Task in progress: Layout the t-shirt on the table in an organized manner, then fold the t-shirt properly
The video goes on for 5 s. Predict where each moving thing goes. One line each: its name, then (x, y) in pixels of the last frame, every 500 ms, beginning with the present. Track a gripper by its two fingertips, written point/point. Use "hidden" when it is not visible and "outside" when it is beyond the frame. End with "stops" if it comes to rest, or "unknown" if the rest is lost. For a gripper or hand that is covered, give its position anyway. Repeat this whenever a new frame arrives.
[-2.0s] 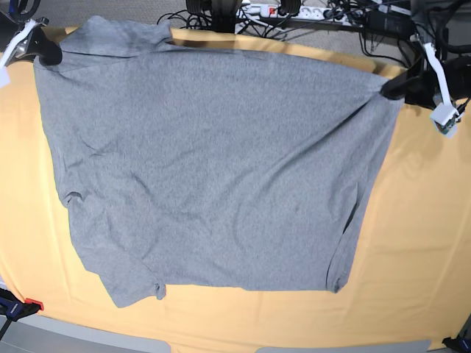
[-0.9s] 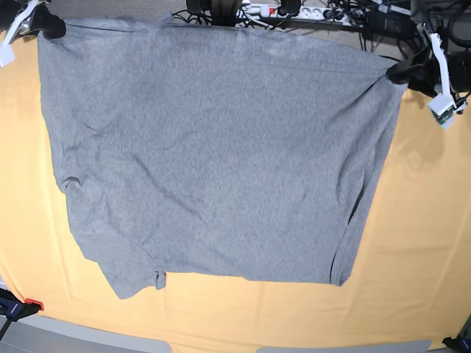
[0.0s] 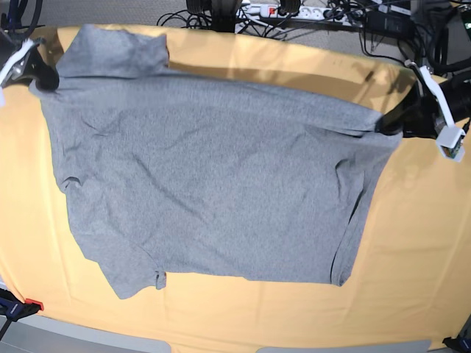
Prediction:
grey t-shirt: (200, 166) (202, 184) (200, 185) (201, 190) stops
robot's left gripper: (383, 129)/(382, 127) (391, 145)/(389, 144) (351, 151)/(350, 150) (356, 172)/(354, 171) (359, 179)/(358, 178) (384, 197)/(360, 180) (390, 198)/(367, 182) stops
robot's right gripper: (56, 89)/(54, 90) (78, 111)/(76, 113) (69, 117)/(68, 118) (65, 145)/(63, 146) (64, 151)/(63, 152) (62, 154)/(39, 164) (85, 109)/(66, 120) (90, 85)/(70, 88) (111, 87)/(92, 93) (98, 92)/(97, 92) (97, 93)/(76, 95)

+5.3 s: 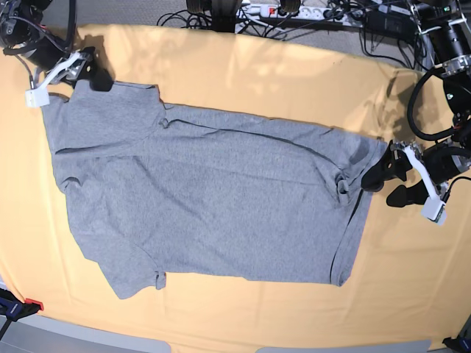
robot's left gripper: (389, 199)/(365, 183) (389, 199)/(365, 183) (389, 199)/(365, 183) (389, 199)/(365, 183) (389, 199)/(366, 183) (389, 199)/(365, 183) (389, 199)/(365, 183) (389, 199)/(365, 183) (389, 199)/(366, 183) (393, 198)/(369, 182) (436, 191)/(410, 186)
robot's right gripper: (111, 88)/(93, 92) (97, 105)/(96, 105) (108, 94)/(94, 99) (106, 85)/(90, 90) (100, 95)/(94, 95) (95, 106)/(94, 106) (96, 181)/(95, 182) (122, 203)/(121, 204) (92, 199)/(90, 200) (92, 197)/(80, 197) (79, 207)/(57, 206)

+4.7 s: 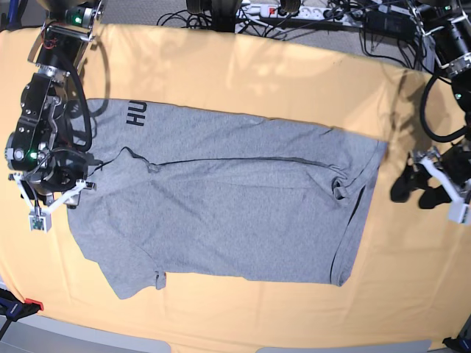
robot's left gripper: (419, 203)/(393, 195) (432, 182)/(406, 177) (431, 182)/(406, 177) (431, 182)/(406, 177) (439, 186)/(414, 180) (439, 185)/(414, 180) (438, 187)/(413, 181) (440, 185)/(414, 180) (446, 183)/(420, 183) (421, 158)/(396, 163) (406, 154)/(379, 158)
robot's right gripper: (82, 208)/(60, 206) (69, 185)/(50, 184) (58, 120)/(41, 119) (56, 116)/(39, 116) (44, 114)/(25, 111) (57, 108)/(43, 103) (66, 104)/(61, 102) (61, 114)/(51, 110) (55, 110)/(53, 110) (53, 110)/(51, 110) (49, 111)/(48, 110)

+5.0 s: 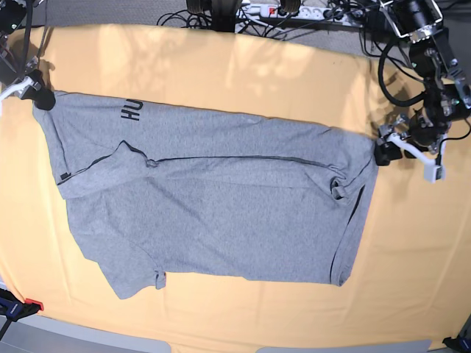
grey t-shirt: (202, 193) (201, 193) (201, 193) (201, 193) (201, 193) (201, 194) (201, 192) (203, 177) (205, 161) (206, 151) (207, 143)
robot's left gripper: (406, 154)/(379, 158) (382, 158)/(355, 154) (382, 159)/(355, 153) (388, 154)/(361, 146) (389, 152)/(362, 149) (373, 155)/(353, 155) (380, 164)/(378, 164) (371, 141)/(370, 141) (386, 123)/(385, 122) (388, 110)/(387, 109) (388, 97)/(387, 96)
robot's right gripper: (49, 111)/(48, 110) (49, 111)/(47, 111) (49, 111)/(47, 111) (49, 111)/(47, 110) (49, 111)/(47, 110) (49, 111)/(47, 111) (49, 110)/(48, 110) (49, 101)/(47, 101) (47, 80)/(44, 80) (49, 70)/(46, 71) (50, 60)/(47, 61)

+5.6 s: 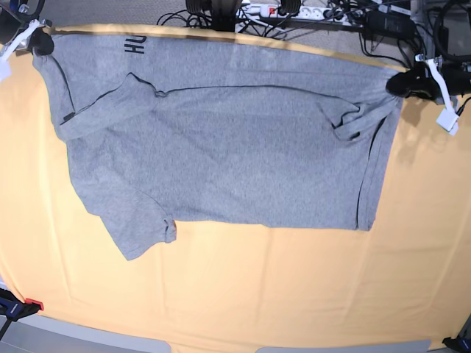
robot's left gripper: (393, 90)/(393, 90) (400, 96)/(386, 83) (446, 146)/(429, 134) (447, 176)/(430, 179) (396, 202)/(382, 205) (387, 210)/(369, 214) (379, 211)/(361, 217) (351, 217)/(334, 217) (357, 218)/(356, 218) stops
robot's right gripper: (50, 54)/(48, 54) (58, 51)/(40, 56) (39, 62)/(20, 69) (31, 75)/(12, 81) (25, 108)/(5, 116) (18, 131)/outside (18, 131)/outside (18, 131)/outside (30, 164)/(12, 168) (76, 210)/(62, 206) (90, 205)/(80, 198)

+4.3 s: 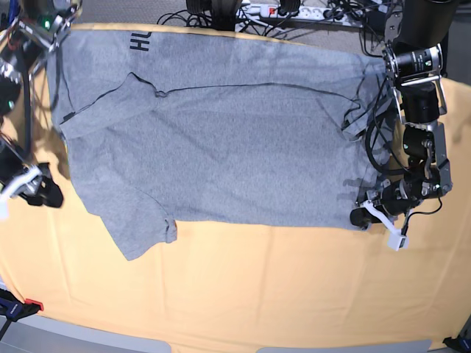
grey t-shirt: (210, 132) (210, 133) (210, 133) (213, 145) (219, 181) (216, 182) (210, 171) (209, 165) (208, 160) (207, 155) (206, 155)
robot's left gripper: (357, 218)/(355, 218) (356, 219)/(355, 219) (354, 219)/(353, 219) (356, 239)/(354, 239) (368, 295)/(367, 295) (333, 249)/(332, 248) (356, 239)/(355, 239) (359, 243)/(358, 243) (357, 214)/(356, 214) (368, 203)/(367, 202) (370, 198)/(363, 195)
robot's right gripper: (63, 207)/(46, 208) (88, 208)/(78, 201) (104, 203)/(94, 199) (92, 226)/(91, 226) (85, 271)/(84, 271) (96, 254)/(95, 254) (78, 224)/(76, 225) (84, 216)/(83, 217) (83, 210)/(81, 210) (77, 202)/(76, 202) (76, 213)/(56, 220)

